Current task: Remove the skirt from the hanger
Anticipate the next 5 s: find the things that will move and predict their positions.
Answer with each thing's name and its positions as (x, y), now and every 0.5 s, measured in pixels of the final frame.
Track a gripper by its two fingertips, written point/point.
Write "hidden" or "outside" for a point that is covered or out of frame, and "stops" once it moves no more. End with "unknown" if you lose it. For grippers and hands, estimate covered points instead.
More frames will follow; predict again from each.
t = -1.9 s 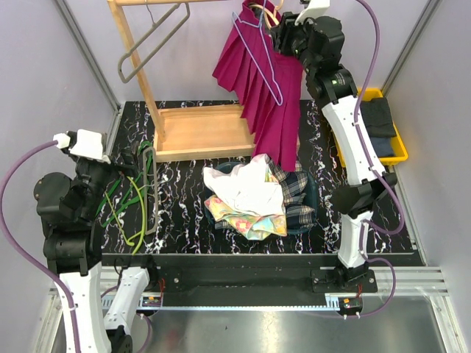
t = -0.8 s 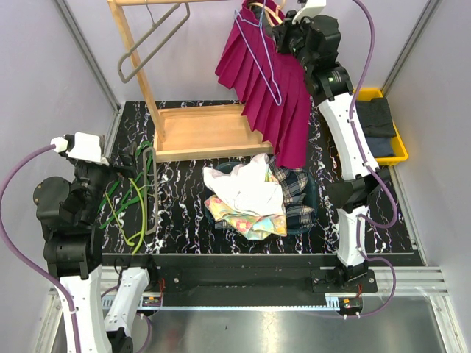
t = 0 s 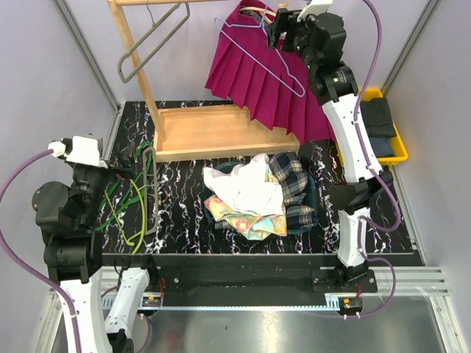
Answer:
magenta pleated skirt: (273, 74) (274, 78) (275, 80) (271, 78) (266, 77) (272, 77) (296, 99) (304, 106) (301, 101) (290, 91) (285, 86)
light wooden hanger: (274, 21) (276, 23) (277, 24) (274, 23) (271, 22) (279, 19) (304, 41) (311, 47) (306, 40) (294, 32) (289, 27)
wooden clothes rack: (221, 81) (221, 81) (221, 81) (221, 81) (221, 81) (221, 81) (222, 87) (223, 88) (225, 85) (229, 84) (230, 84)
blue wire hanger: (261, 49) (261, 49) (261, 49) (259, 50) (258, 50) (261, 50) (268, 65) (274, 68) (269, 57) stops
robot's right gripper: (267, 27)/(293, 24) (291, 11)/(320, 10) (290, 23)/(316, 23) (278, 32)/(298, 31) (282, 36)/(285, 36) (289, 27)/(292, 27) (308, 52)/(312, 51) (327, 76)/(330, 75) (316, 57)/(319, 57) (295, 40)/(298, 40) (296, 39)/(299, 38)

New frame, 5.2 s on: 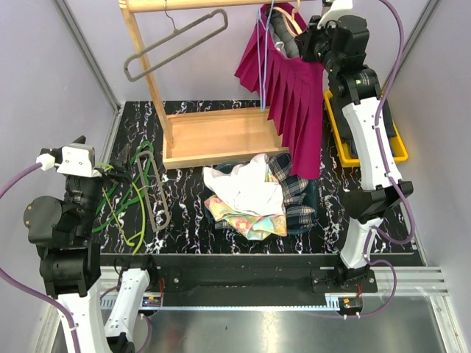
magenta pleated skirt: (287, 85) (292, 86) (313, 124) (340, 178) (278, 184) (271, 173) (259, 176) (253, 173) (250, 179) (260, 183) (253, 182)
light wooden hanger: (290, 27) (298, 25) (321, 76) (350, 146) (322, 150) (295, 140) (287, 140) (283, 141) (278, 147) (274, 149) (271, 146)
robot's left gripper: (86, 136)/(128, 142) (87, 137)/(129, 144) (88, 139)/(130, 146) (122, 144)/(157, 164) (158, 151)/(178, 184) (158, 121)/(173, 153) (173, 126)/(175, 136) (176, 129)/(177, 133) (182, 127)/(183, 134) (178, 117)/(189, 142) (194, 113)/(200, 127)
robot's right gripper: (298, 38)/(301, 37) (305, 26)/(308, 26) (323, 89)/(326, 88) (368, 162)/(372, 161) (349, 161)/(351, 157) (316, 149)/(316, 147) (311, 148)/(311, 145) (301, 147)/(301, 145) (289, 152)/(289, 150) (283, 151)/(284, 149) (282, 152)/(282, 150)

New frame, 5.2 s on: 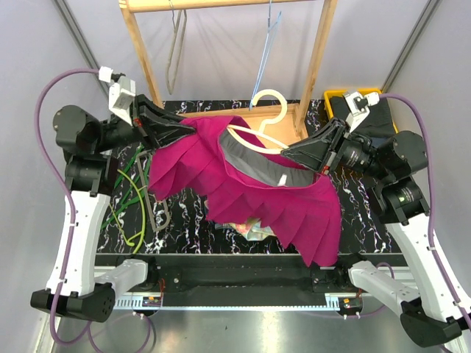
magenta pleated skirt: (250, 182) (234, 194) (228, 191) (259, 186) (293, 181) (260, 193) (250, 197) (247, 200) (238, 199) (229, 199) (216, 200)
light wooden hanger: (269, 144) (274, 165) (269, 167) (295, 166) (324, 165) (298, 172) (285, 172) (279, 174) (271, 172) (264, 175) (252, 177)
robot's left gripper: (197, 126)/(197, 127) (200, 130)/(200, 132) (198, 131)/(198, 133) (195, 134)/(195, 136) (188, 123)/(197, 152) (187, 115)/(200, 143) (190, 118)/(201, 145) (199, 125)/(205, 153) (209, 135)/(209, 152) (209, 143)/(209, 143) (209, 144)/(209, 145)
robot's right gripper: (280, 151)/(281, 150) (253, 157)/(255, 152) (252, 157)/(252, 157) (284, 144)/(284, 144) (309, 132)/(309, 132) (282, 144)/(282, 144) (272, 146)/(272, 146) (264, 152)/(264, 152) (255, 149)/(255, 149) (243, 154)/(243, 154) (218, 152)/(218, 152)

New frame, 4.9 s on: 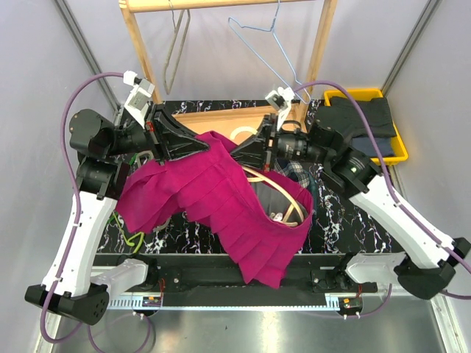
magenta pleated skirt: (219, 200) (196, 200) (217, 182) (256, 165) (252, 159) (236, 154) (219, 148) (197, 132) (235, 135) (269, 156) (257, 176)
light wooden hanger: (255, 179) (239, 166) (269, 145) (318, 149) (324, 149) (319, 149) (313, 150) (340, 157) (393, 153) (421, 149) (395, 154)
robot's left gripper: (209, 144)/(209, 145) (204, 139)/(204, 140) (206, 141)/(206, 146) (205, 145)/(206, 157) (196, 76)/(205, 109) (188, 70)/(204, 101) (199, 94)/(199, 94) (167, 49)/(167, 49) (225, 44)/(225, 45) (264, 58)/(265, 60) (260, 198)/(260, 199)
robot's right gripper: (226, 156)/(226, 156) (202, 141)/(202, 141) (237, 116)/(237, 116) (318, 105)/(318, 105) (298, 90)/(298, 90) (306, 104)/(306, 104) (310, 109)/(310, 109) (355, 133)/(355, 133) (460, 148)/(460, 148) outside (460, 156)/(460, 156)

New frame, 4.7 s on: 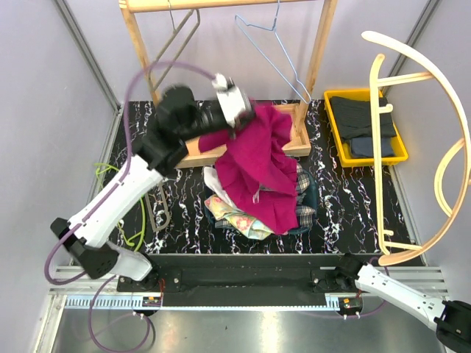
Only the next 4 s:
magenta pleated skirt: (258, 166) (257, 182) (255, 189) stops
light wooden hanger: (419, 152) (380, 155) (355, 159) (297, 157) (210, 162) (166, 178) (148, 180) (153, 193) (155, 196)
robot's left gripper: (265, 110)/(265, 112) (258, 201)/(258, 209) (256, 188)/(258, 217) (214, 138)/(229, 179) (100, 118)/(143, 142) (36, 116)/(90, 130) (66, 109)/(114, 121) (92, 95)/(138, 105) (90, 133)/(132, 138)
robot's right gripper: outside (435, 151)/(435, 151) (404, 149)/(404, 149) (336, 124)/(336, 124) (210, 124)/(210, 124) (148, 158)/(148, 158) (133, 149)/(138, 148) (140, 161)/(162, 154) (262, 142)/(293, 138)

